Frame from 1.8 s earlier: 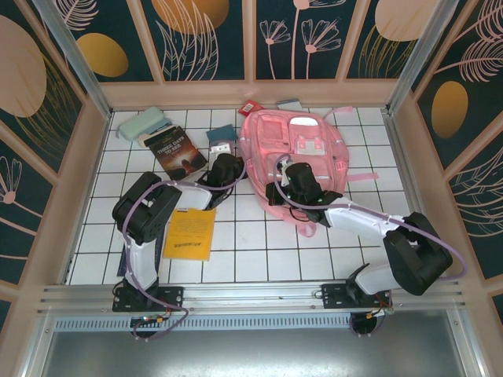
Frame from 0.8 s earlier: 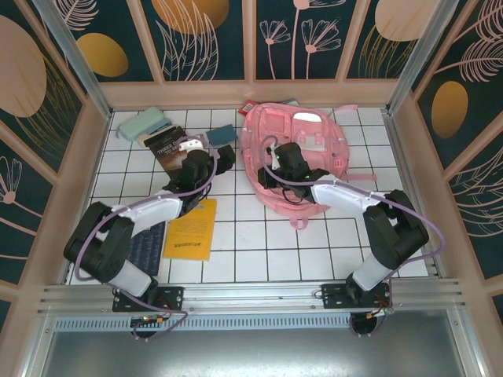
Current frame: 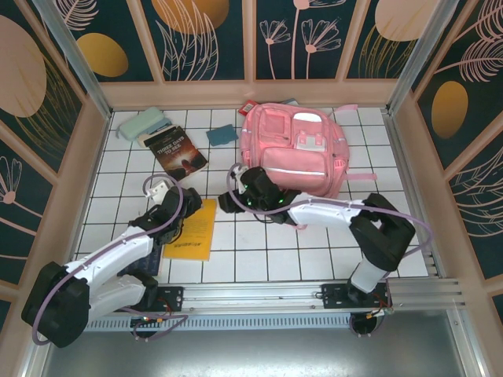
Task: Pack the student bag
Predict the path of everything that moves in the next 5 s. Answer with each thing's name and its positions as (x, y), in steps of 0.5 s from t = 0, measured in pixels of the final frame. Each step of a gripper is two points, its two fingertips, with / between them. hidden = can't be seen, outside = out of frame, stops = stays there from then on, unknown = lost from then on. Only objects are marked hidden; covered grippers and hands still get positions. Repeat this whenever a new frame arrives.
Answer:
yellow book: (190, 229) (193, 229) (198, 228) (206, 225) (221, 216) (222, 218) (222, 217) (225, 216) (229, 214) (228, 208) (227, 203)
robot's left gripper: (167, 210)/(190, 195) (170, 227)/(190, 209) (176, 221)/(195, 206) (190, 214)/(206, 200) (197, 217)/(214, 204) (197, 223)/(212, 211) (200, 219)/(214, 209) (202, 217)/(215, 208) (209, 214)/(218, 208) (219, 205)/(227, 200) (217, 206)/(220, 205)
robot's right gripper: (222, 199)/(234, 194) (218, 218)/(230, 213) (233, 212)/(246, 209) (229, 215)/(237, 214) (225, 191)/(232, 191) (231, 204)/(240, 203) (234, 203)/(239, 203) (236, 202)/(240, 201) (240, 199)/(244, 199) (234, 202)/(239, 201) (236, 201)/(243, 200)

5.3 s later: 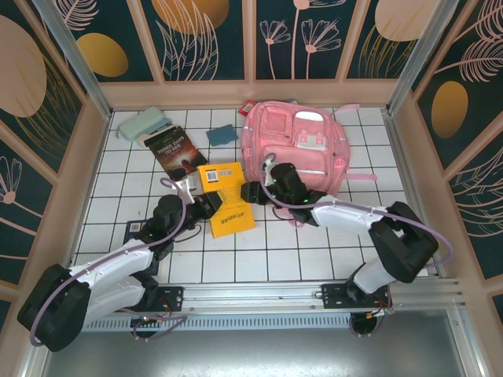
yellow book: (226, 200) (242, 185) (252, 177) (257, 179) (293, 175) (332, 182) (347, 190) (350, 191) (348, 191) (332, 190) (315, 184)
robot's left gripper: (220, 195)/(222, 194) (240, 177)/(241, 176) (246, 172)/(247, 172) (248, 175)/(249, 174) (242, 164)/(253, 163) (265, 159)/(275, 163) (286, 176)/(295, 187) (292, 175)/(293, 177) (292, 165)/(293, 165) (293, 137)/(294, 138) (299, 138)/(300, 138)
robot's right gripper: (242, 189)/(253, 189) (253, 184)/(263, 185) (260, 176)/(265, 177) (267, 179)/(267, 179) (299, 178)/(300, 178) (341, 186)/(343, 187) (354, 194)/(356, 196) (353, 194)/(355, 196) (352, 194)/(354, 196) (339, 192)/(341, 194) (324, 184)/(324, 186)

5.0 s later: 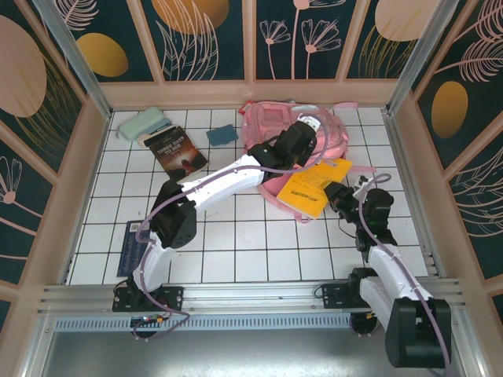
yellow book: (315, 184) (309, 162) (306, 148) hidden hidden hidden hidden hidden hidden hidden hidden
robot's left gripper: (299, 138)/(300, 138) (304, 138)/(304, 138) (307, 131)/(307, 132) (309, 129)/(310, 129) (307, 128)/(308, 128) (279, 119)/(282, 121) (267, 130)/(270, 131) (220, 144)/(231, 143) (144, 192)/(167, 175) (116, 227)/(130, 202) (115, 245)/(126, 218)
robot's right gripper: (324, 184)/(324, 186) (318, 165)/(319, 167) (313, 145)/(313, 147) (310, 140)/(310, 142) (307, 130)/(310, 147) (305, 138)/(312, 155) (307, 166)/(320, 178) (292, 180)/(307, 185) (261, 183)/(277, 183) (255, 184)/(271, 184) (253, 183)/(269, 183)

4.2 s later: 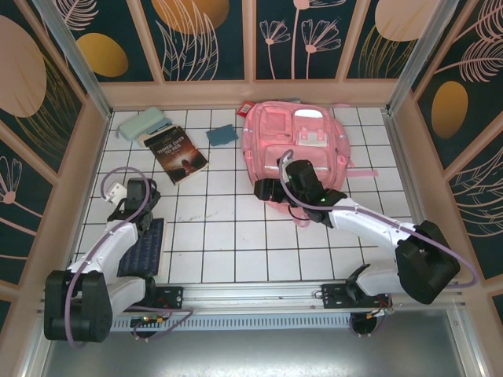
dark blue book: (141, 247) (142, 247) (144, 247) (145, 247) (145, 247) (147, 246) (166, 237) (206, 221) stops
robot's left gripper: (127, 215)/(145, 192) (113, 242)/(124, 216) (117, 243)/(126, 217) (123, 240)/(131, 217) (123, 239)/(131, 216) (124, 238)/(132, 217) (144, 224)/(152, 204) (180, 221)/(188, 203) (176, 225)/(189, 209) (185, 231)/(199, 216) (188, 226)/(200, 214)
robot's right gripper: (256, 186)/(273, 185) (255, 184)/(271, 184) (242, 191)/(256, 189) (194, 218)/(200, 215) (171, 221)/(178, 218) (161, 227)/(168, 224) (177, 208)/(184, 207) (200, 191)/(207, 191) (219, 195)/(227, 194) (218, 209)/(224, 208) (223, 208)/(224, 208)

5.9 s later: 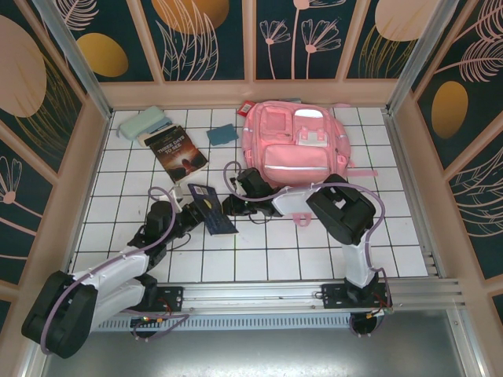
dark blue book: (212, 209) (214, 203) (231, 181) (240, 177) (259, 174) (318, 168) (334, 177) (349, 185) (348, 188) (329, 190) (310, 179)
pink backpack: (296, 157) (296, 157) (296, 157) (296, 157) (296, 157) (296, 157) (296, 156) (296, 155) (295, 155) (291, 162) (291, 167)
robot's left gripper: (205, 208)/(210, 204) (206, 203)/(207, 202) (225, 176)/(226, 176) (230, 174)/(231, 174) (229, 168)/(235, 166) (248, 161)/(259, 161) (287, 174)/(297, 182) (290, 173)/(297, 183) (292, 169)/(293, 170) (291, 148)/(292, 148) (297, 144)/(297, 144)
robot's right gripper: (224, 209)/(227, 208) (237, 193)/(245, 194) (244, 183)/(251, 185) (248, 177)/(249, 178) (264, 178)/(265, 178) (320, 173)/(321, 174) (352, 185)/(353, 187) (353, 190)/(354, 192) (353, 192)/(354, 193) (334, 193)/(334, 195) (314, 185)/(314, 186)

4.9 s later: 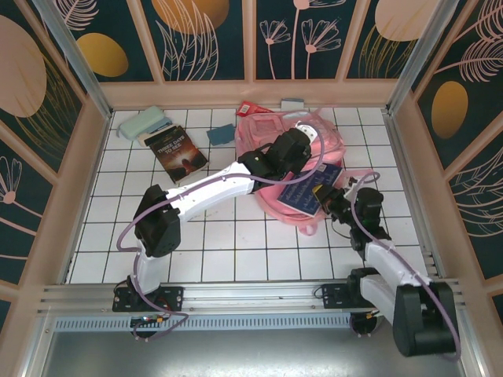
dark blue book: (310, 185) (308, 154) hidden hidden hidden hidden hidden hidden hidden hidden hidden
robot's left gripper: (297, 144)/(297, 144) (300, 143)/(301, 143) (300, 143)/(301, 143) (299, 143)/(300, 144) (298, 145)/(299, 145) (272, 144)/(293, 153) (204, 145)/(225, 142) (166, 158)/(179, 150) (153, 160)/(166, 150) (158, 161)/(170, 152) (160, 169)/(171, 159)
robot's right gripper: (315, 188)/(315, 190) (316, 163)/(316, 165) (306, 146)/(305, 153) (300, 153)/(303, 164) (312, 176)/(319, 185) (324, 174)/(337, 182) (283, 164)/(298, 167) (252, 163)/(266, 163) (246, 165)/(260, 165) (224, 156)/(236, 156) (201, 155)/(210, 154)

